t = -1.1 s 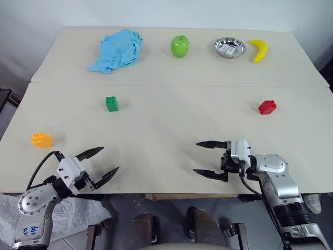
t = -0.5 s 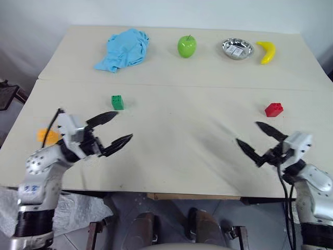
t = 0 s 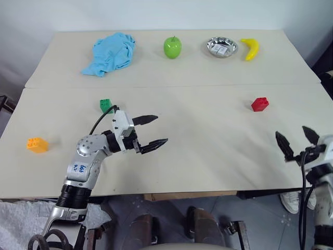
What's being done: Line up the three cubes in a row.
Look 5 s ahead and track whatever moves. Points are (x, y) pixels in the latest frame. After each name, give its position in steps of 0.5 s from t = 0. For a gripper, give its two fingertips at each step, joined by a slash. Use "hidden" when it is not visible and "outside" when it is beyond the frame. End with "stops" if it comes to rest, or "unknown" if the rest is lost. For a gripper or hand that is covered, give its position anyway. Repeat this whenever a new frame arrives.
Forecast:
red toy brick: (260, 104) (264, 106) (256, 105) (234, 110) (213, 123) (200, 132) (206, 133) (207, 133) stops
green toy brick: (106, 106) (110, 105) (108, 105) (105, 106) (104, 106) (103, 107) (110, 105) (111, 104) (118, 104) (130, 103) (153, 119)
orange toy brick: (37, 145) (40, 142) (39, 143) (36, 145) (34, 146) (33, 146) (40, 142) (41, 141) stops
left gripper: (158, 117)/(168, 139) (157, 121)/(166, 143) (150, 122)/(161, 145) (138, 125)/(149, 147) (123, 129)/(136, 150) (82, 140)/(103, 153) (55, 134)/(83, 136) (85, 108)/(110, 108) (108, 101)/(127, 104) (124, 102)/(133, 109) (149, 112)/(153, 126)
right gripper: (302, 126)/(276, 131) (288, 98)/(265, 103) (264, 99)/(247, 105) (238, 102)/(230, 112) (212, 112)/(209, 129) (201, 109)/(202, 133) (213, 111)/(207, 136) (218, 113)/(209, 137) (224, 116)/(215, 139) (236, 122)/(226, 144) (239, 125)/(229, 148)

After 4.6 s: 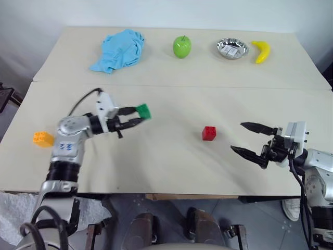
red toy brick: (209, 133) (208, 133) (207, 132) (205, 132) (206, 132) (205, 133) (204, 133) (204, 133) (203, 132) stops
green toy brick: (144, 111) (155, 121) (167, 130) (168, 132) (168, 132) (168, 133) (166, 133) stops
orange toy brick: (44, 139) (42, 140) (41, 140) (39, 142) (39, 141) (39, 142) (45, 141) (95, 134) (139, 133) stops
left gripper: (139, 108)/(145, 119) (152, 112)/(156, 128) (164, 116)/(166, 137) (105, 133)/(119, 146) (26, 161)/(57, 157) (10, 161)/(37, 153) (38, 144)/(53, 143) (90, 132)/(99, 139) (136, 127)/(139, 139) (130, 125)/(133, 139) (100, 127)/(107, 147)
right gripper: (240, 123)/(231, 146) (239, 126)/(229, 148) (238, 128)/(228, 151) (216, 123)/(210, 148) (193, 118)/(191, 145) (192, 121)/(191, 148) (197, 123)/(194, 149) (217, 128)/(210, 152) (231, 133)/(221, 155) (233, 134)/(222, 157) (242, 125)/(233, 146)

